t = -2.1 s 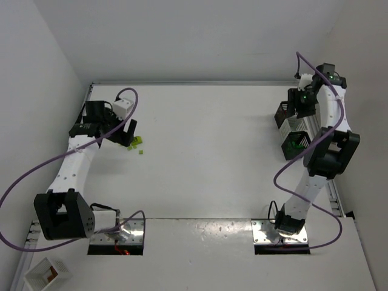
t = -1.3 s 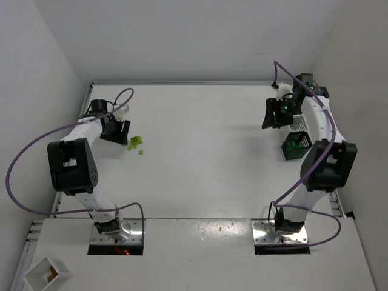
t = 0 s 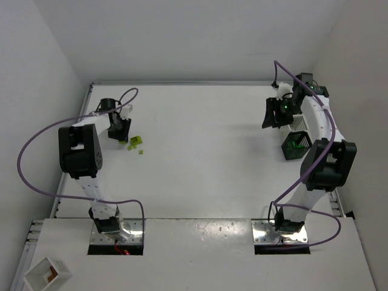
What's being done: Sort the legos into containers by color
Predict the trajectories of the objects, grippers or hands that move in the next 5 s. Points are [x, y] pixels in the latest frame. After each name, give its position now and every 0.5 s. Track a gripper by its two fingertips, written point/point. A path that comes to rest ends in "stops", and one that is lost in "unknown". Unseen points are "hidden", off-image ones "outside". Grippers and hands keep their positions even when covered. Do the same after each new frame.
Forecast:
lime green flat lego: [124, 141] hidden [164, 128] [184, 141] [189, 145] [198, 141] [212, 131] [281, 113] [297, 120] [294, 129] hidden
robot's left gripper: [122, 139]/[128, 141] [130, 125]/[136, 128] [176, 134]/[180, 141] [188, 143]/[191, 149] [189, 143]/[192, 150] [190, 145]/[193, 151] [179, 133]/[190, 150] [150, 122]/[167, 132] [141, 125]/[160, 133] [138, 122]/[156, 130] [137, 135]/[153, 141]
robot's right gripper: [263, 127]/[272, 126] [236, 130]/[242, 132] [207, 132]/[210, 135] [197, 135]/[200, 140] [189, 142]/[192, 147] [187, 148]/[188, 149] [207, 135]/[208, 136] [286, 111]/[290, 111] [296, 117]/[301, 118] [294, 116]/[305, 117] [270, 122]/[280, 124]

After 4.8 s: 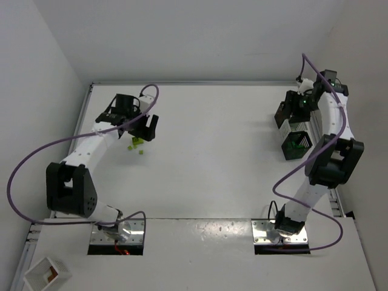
large lime green lego brick: [138, 140] [138, 140] [138, 140] [138, 140] [141, 141] [158, 143] [187, 145] [193, 147] [197, 148] [265, 116] [299, 116]
robot's left gripper: [139, 129]/[154, 136] [131, 127]/[145, 136] [132, 132]/[140, 142] [135, 138]/[141, 146] [137, 138]/[140, 143] [154, 134]/[157, 140] [186, 145]/[188, 151] [190, 145]/[191, 151] [188, 142]/[192, 154] [162, 125]/[175, 139] [148, 125]/[164, 135]
robot's right gripper: [278, 119]/[289, 122] [265, 124]/[274, 126] [262, 126]/[271, 128] [262, 126]/[270, 128] [253, 131]/[261, 134] [229, 143]/[233, 150] [198, 137]/[203, 140] [188, 145]/[194, 146] [191, 148]/[192, 148] [263, 112]/[266, 112] [299, 113]/[303, 113]

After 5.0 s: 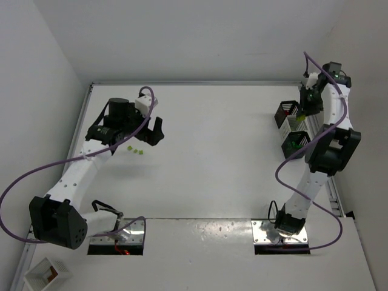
large lime green lego brick: [301, 118] [296, 126] [295, 129] [295, 129] [295, 129] [295, 129] hidden hidden [295, 129] stops
small lime green lego: [130, 148] [130, 148] hidden hidden hidden [130, 148] hidden hidden [158, 141] [158, 142] [158, 144]
robot's left gripper: [147, 125]/[164, 136] [136, 128]/[154, 136] [127, 144]/[137, 149] [125, 149]/[134, 153] [124, 145]/[132, 149] [128, 146]/[133, 149] [131, 147]/[133, 148] [145, 135]/[147, 136] [158, 138]/[159, 138] stops
robot's right gripper: [299, 116]/[303, 116] [295, 117]/[307, 117] [256, 134]/[266, 135] [251, 136]/[260, 137] [250, 136]/[259, 136] [251, 135]/[260, 135] [245, 135]/[254, 136] [229, 117]/[236, 113] [200, 132]/[208, 123] [180, 137]/[186, 124] [170, 148]/[174, 133]

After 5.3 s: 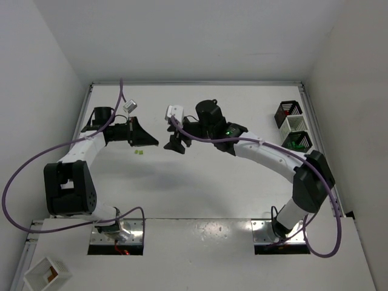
small lime green lego: [158, 145] [158, 148] hidden hidden hidden hidden hidden hidden [299, 120] [298, 118] hidden
robot's left gripper: [158, 142]/[158, 142] [159, 145]/[158, 145] [159, 146]/[158, 146] [158, 146]/[158, 145] [148, 141]/[150, 142] [141, 105]/[161, 112] [144, 108]/[165, 117] [140, 109]/[161, 115] [136, 110]/[157, 116] [131, 115]/[152, 120] [128, 130]/[141, 133]
robot's right gripper: [164, 146]/[167, 130] [158, 151]/[161, 137] [156, 149]/[158, 141] [156, 148]/[156, 145] [176, 149]/[177, 146] [237, 128]/[239, 126] [292, 127]/[295, 126] [288, 129]/[290, 129] [300, 118]/[303, 118] [297, 116]/[306, 116] [290, 119]/[298, 118]

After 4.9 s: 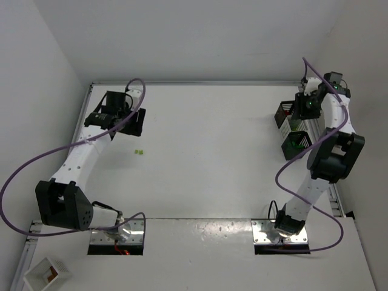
robot's left gripper: [128, 126]/[141, 130] [131, 145]/[139, 151] [139, 151]/[145, 159] [142, 145]/[148, 153] [139, 148]/[144, 155] [141, 151]/[143, 154] [146, 152]/[148, 154] [163, 134]/[164, 136] [167, 145]/[167, 145] [163, 145]/[163, 144] [163, 144]/[163, 143]
robot's right gripper: [292, 119]/[301, 118] [262, 121]/[269, 119] [256, 124]/[263, 122] [256, 125]/[262, 123] [256, 125]/[262, 123] [256, 125]/[262, 124] [245, 131]/[250, 129] [218, 131]/[223, 127] [192, 139]/[193, 132] [166, 154]/[166, 146] [164, 146]/[164, 137]

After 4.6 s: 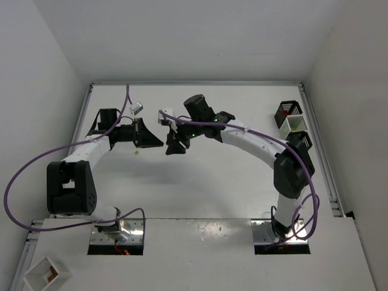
robot's left gripper: [163, 144]/[163, 143] [163, 144]/[163, 143] [163, 144]/[163, 143] [163, 145]/[163, 144] [155, 144]/[160, 142] [144, 122]/[158, 126] [133, 121]/[152, 125] [130, 123]/[150, 127] [131, 133]/[148, 138] [135, 148]/[143, 151] [135, 150]/[142, 154]
robot's right gripper: [166, 153]/[166, 144] [163, 145]/[164, 136] [162, 148]/[163, 139] [160, 148]/[160, 144] [176, 139]/[177, 136] [264, 115]/[266, 114] [293, 121]/[295, 121] [296, 122]/[302, 120] [292, 119]/[299, 118] [269, 122]/[274, 120] [262, 125]/[268, 124]

